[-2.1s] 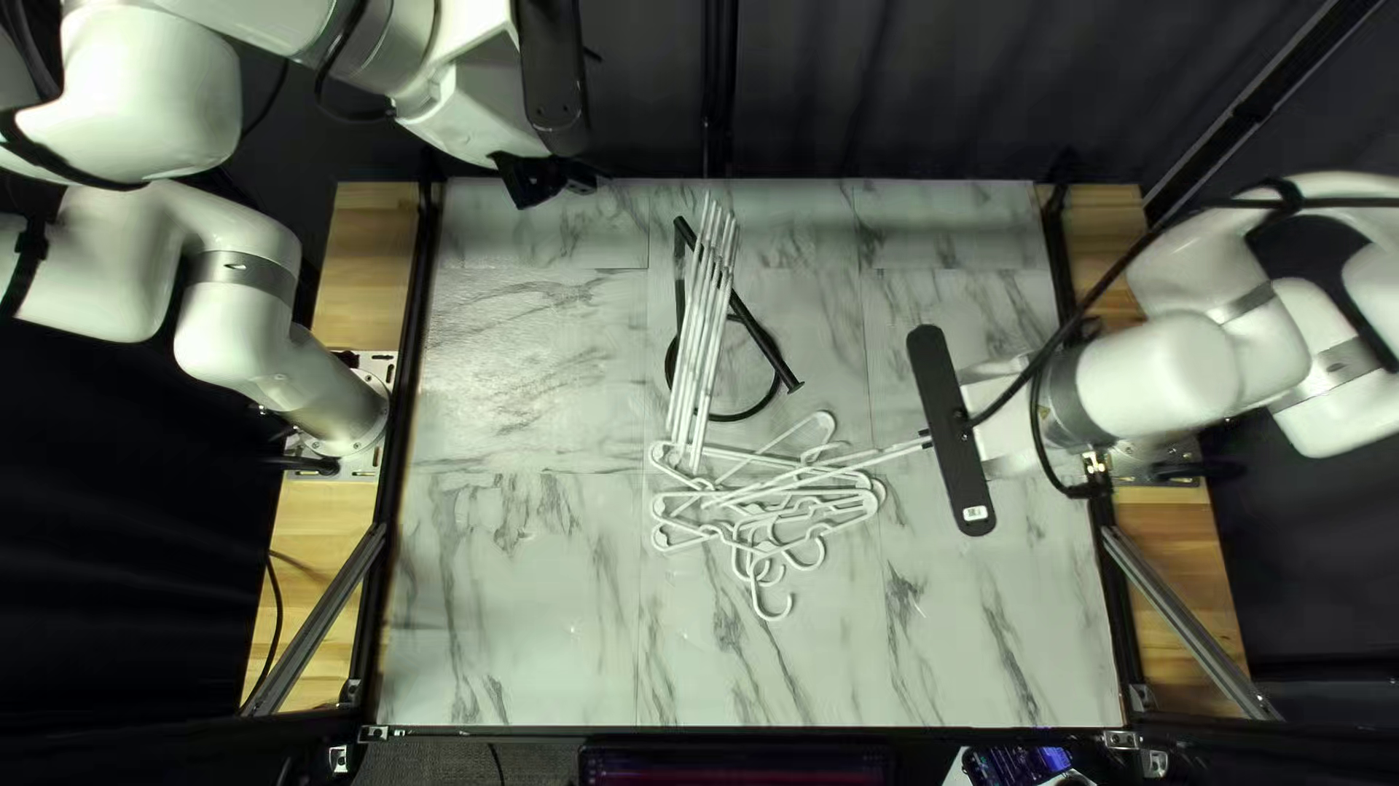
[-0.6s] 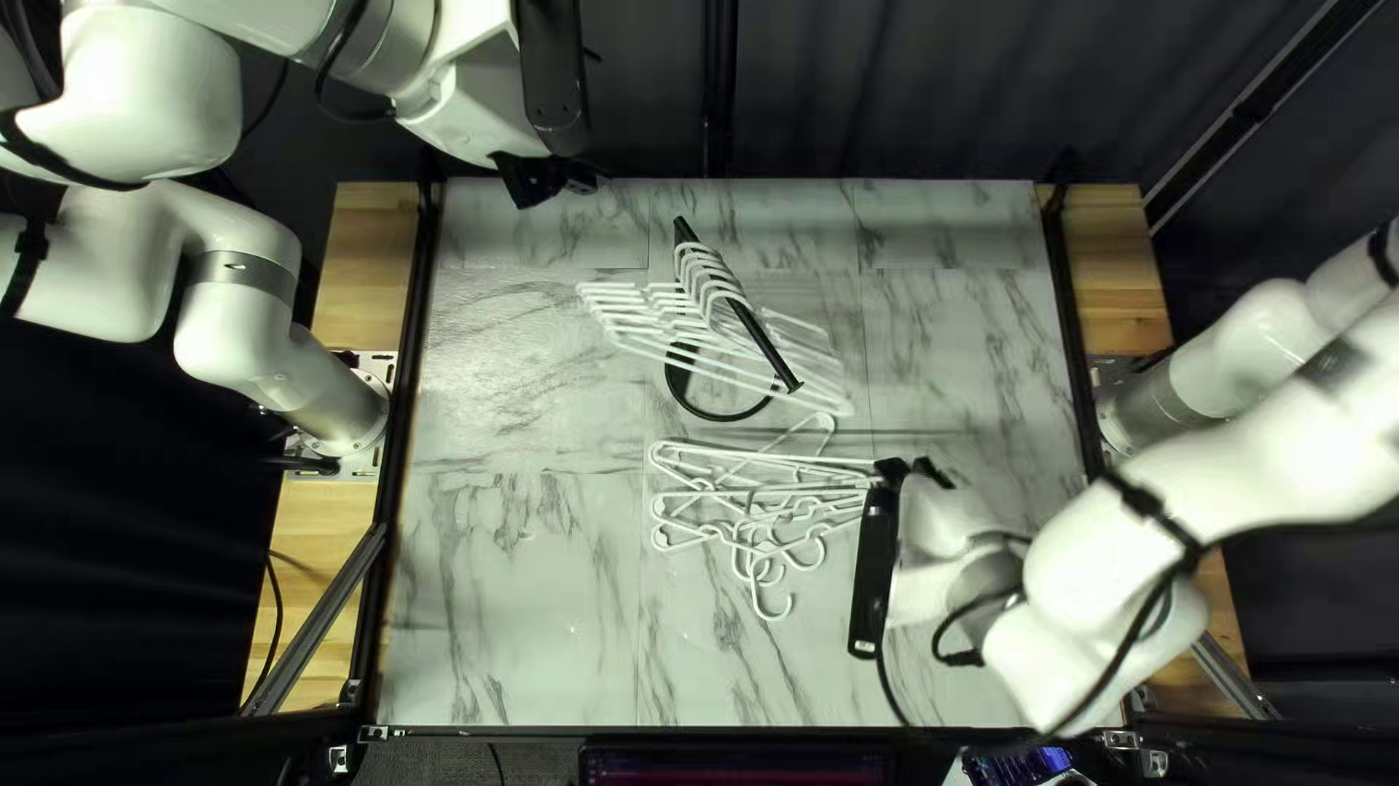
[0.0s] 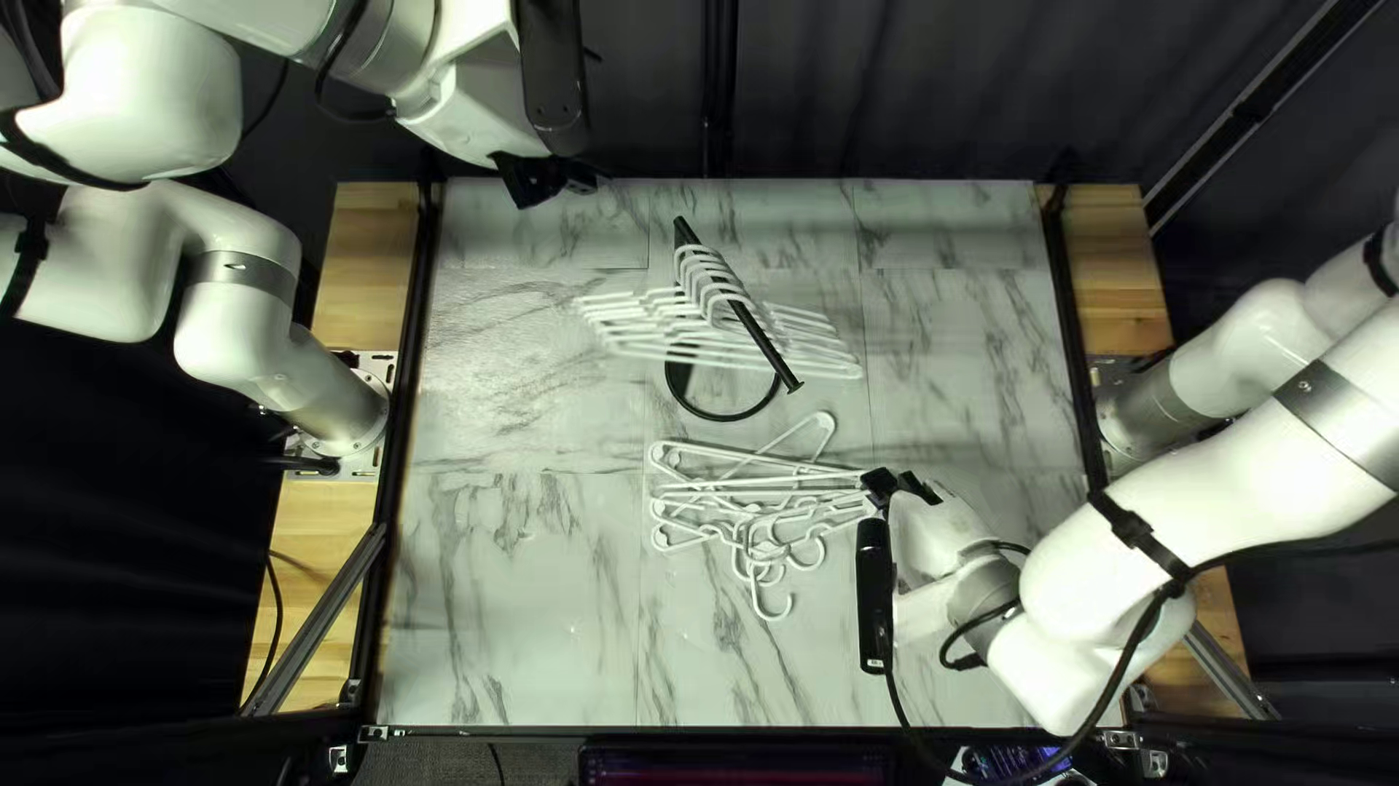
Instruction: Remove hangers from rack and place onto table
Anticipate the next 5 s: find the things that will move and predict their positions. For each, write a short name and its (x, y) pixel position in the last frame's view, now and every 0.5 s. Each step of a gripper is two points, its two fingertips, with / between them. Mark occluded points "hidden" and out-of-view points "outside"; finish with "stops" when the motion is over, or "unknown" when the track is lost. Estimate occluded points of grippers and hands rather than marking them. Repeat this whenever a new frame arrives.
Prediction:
robot's right gripper: (874, 482)/(874, 482) (866, 485)/(866, 485) (853, 482)/(853, 482) (847, 475)/(847, 475) (849, 484)/(851, 477) (851, 516)/(860, 475) (877, 520)/(874, 460) (876, 525)/(865, 457) (895, 525)/(882, 450) (910, 518)/(897, 441) (1004, 418)/(976, 329)

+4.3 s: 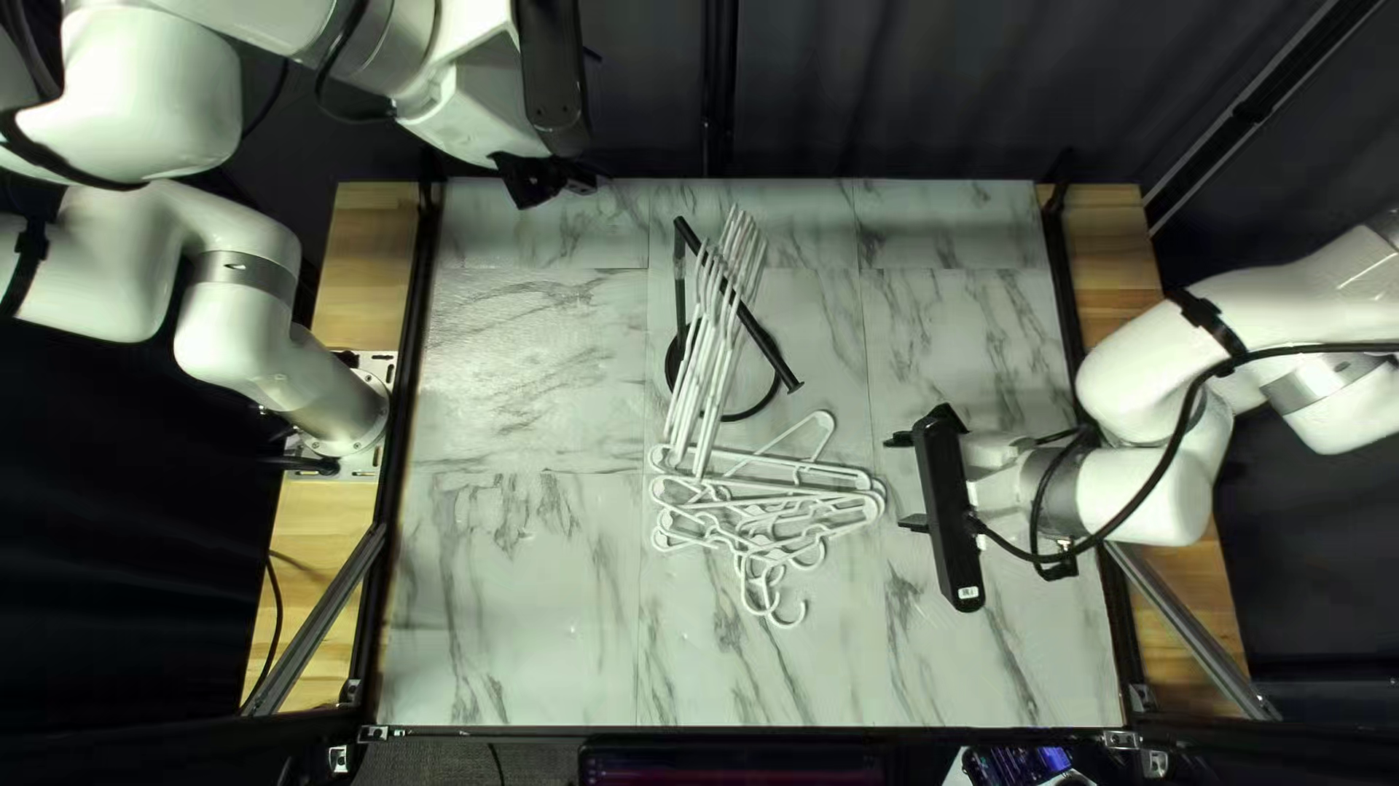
robot's left gripper: (581, 72)/(591, 181) (581, 72)/(591, 181) (581, 72)/(591, 181) (581, 72)/(591, 181) (581, 72)/(591, 181) (581, 72)/(591, 181) (581, 72)/(591, 181) (560, 189)/(576, 292) (532, 307)/(557, 407) (575, 355)/(623, 437) (587, 373)/(638, 451)
robot's right gripper: (909, 520)/(895, 443) (962, 455)/(939, 370) (1044, 392)/(1014, 300) (1138, 303)/(1111, 199) (1136, 282)/(1121, 180) stops

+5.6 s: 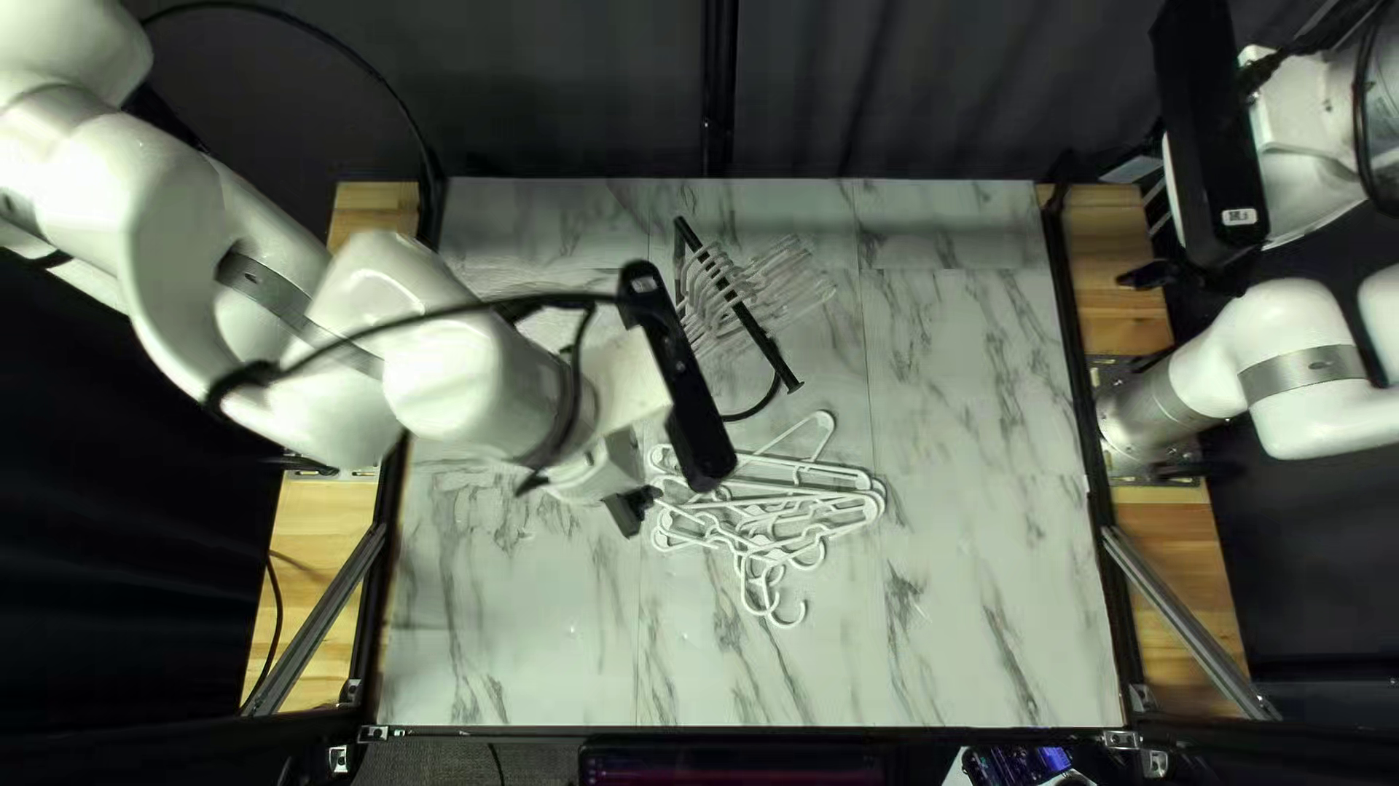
robot's left gripper: (608, 407)/(641, 494) (641, 425)/(670, 509) (645, 415)/(675, 498) (637, 402)/(665, 484) (633, 397)/(661, 478) (634, 396)/(661, 476) (635, 398)/(662, 477) (633, 396)/(661, 476) (629, 394)/(657, 472) (627, 385)/(655, 464) (627, 380)/(655, 460)

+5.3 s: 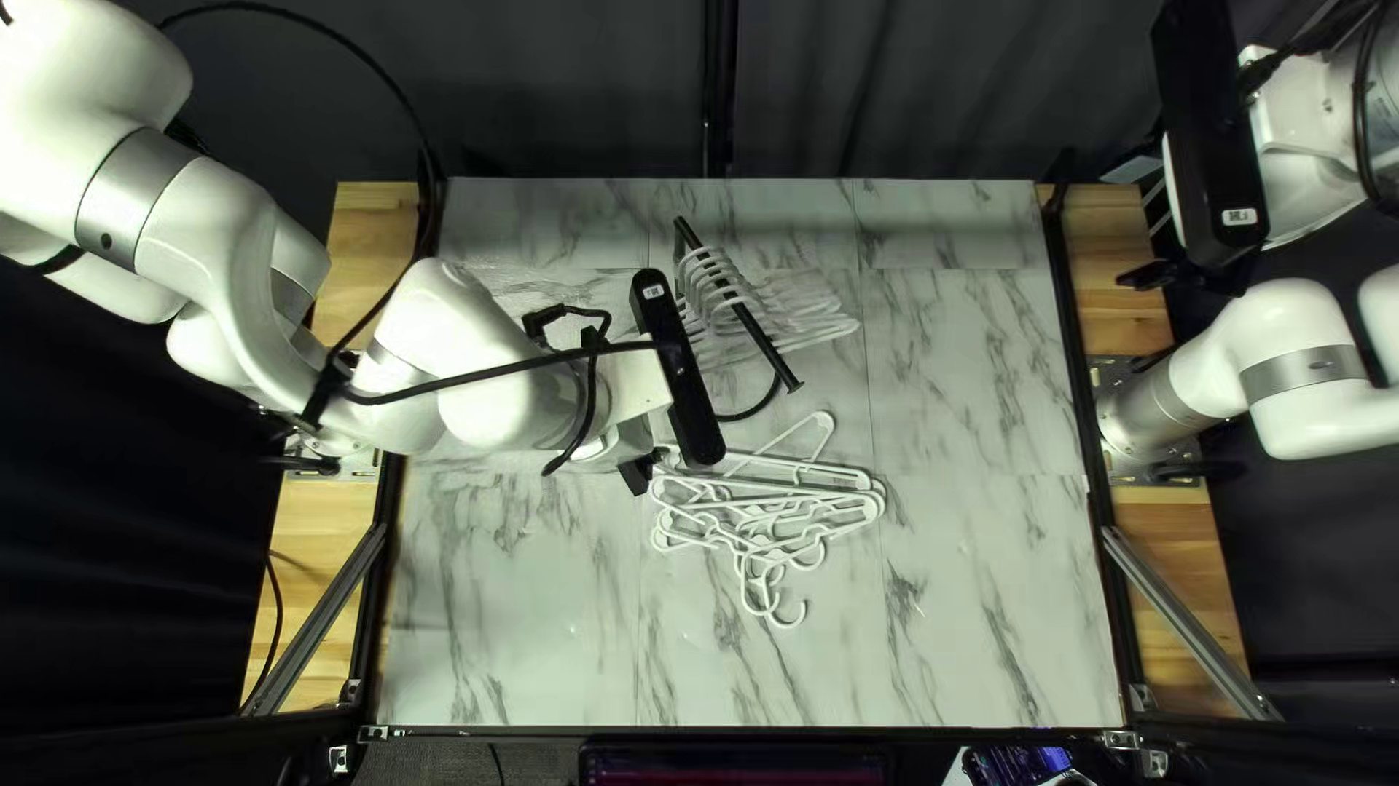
white plastic hanger: (734, 345) (735, 346) (736, 347) (737, 349) (737, 350) (737, 351) (737, 351) (739, 351) (741, 351) (751, 363) (769, 411)
robot's left gripper: (626, 375)/(653, 454) (626, 374)/(653, 451) (624, 363)/(650, 442) (623, 360)/(648, 439) (625, 357)/(649, 436) (627, 351)/(640, 432) (622, 343)/(625, 425) (630, 350)/(632, 430) (637, 383)/(637, 401) (642, 390)/(642, 390) (638, 416)/(638, 416)

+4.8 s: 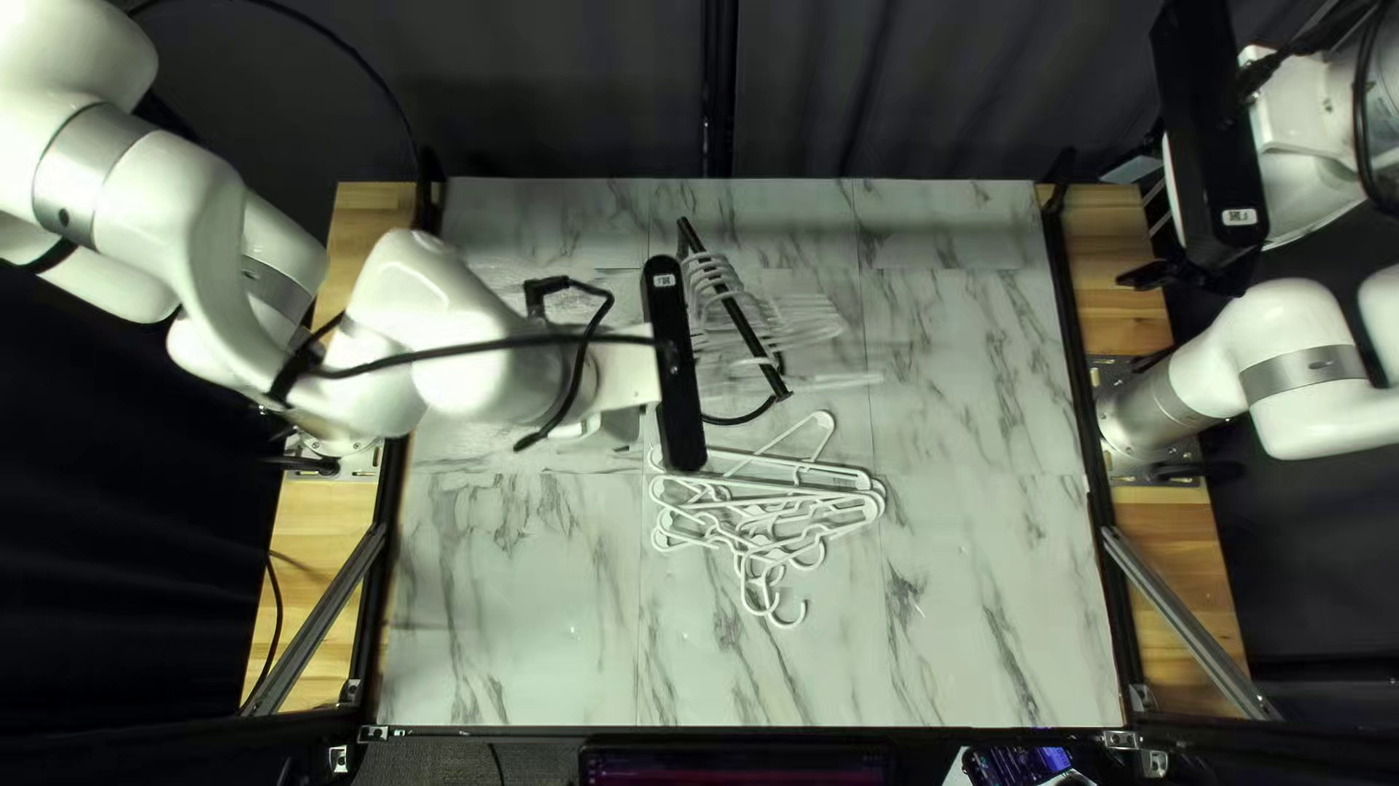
white plastic hanger: (761, 382) (783, 455) (783, 485) (772, 491) (761, 498) (759, 498) (756, 494) stops
robot's left gripper: (639, 398)/(639, 398) (655, 464)/(655, 464) (661, 503)/(661, 503) (652, 511)/(652, 511) (638, 518)/(638, 518) (641, 517)/(641, 517) (646, 509)/(646, 509) (648, 502)/(648, 502) (655, 500)/(655, 500) (657, 487)/(658, 524) (664, 488)/(662, 537)

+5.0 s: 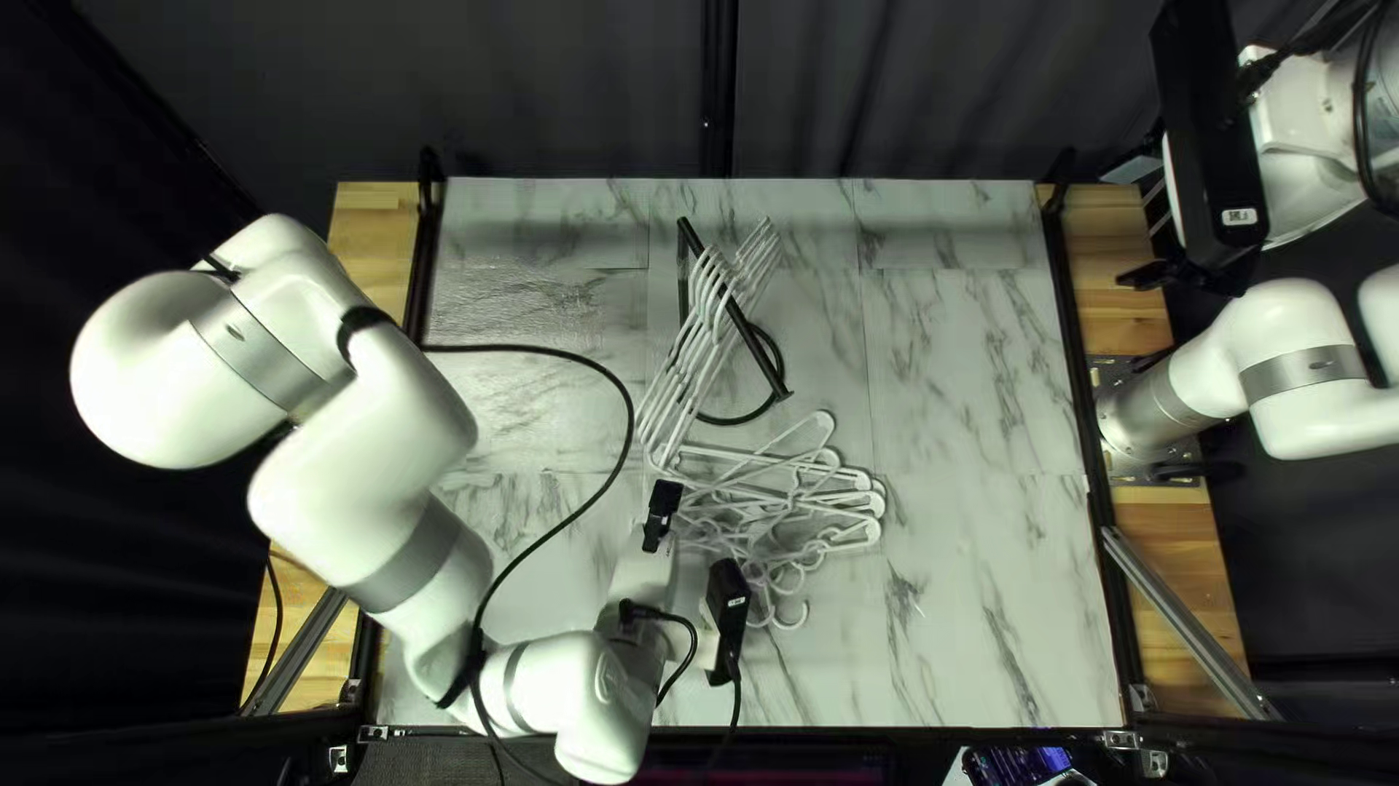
robot's left gripper: (664, 488)/(662, 537) (653, 513)/(658, 578) (598, 492)/(611, 575) (538, 243)/(552, 357) (534, 218)/(549, 334) (451, 28)/(462, 151) (410, 31)/(413, 147) (392, 51)/(391, 165) (450, 137)/(453, 246) stops

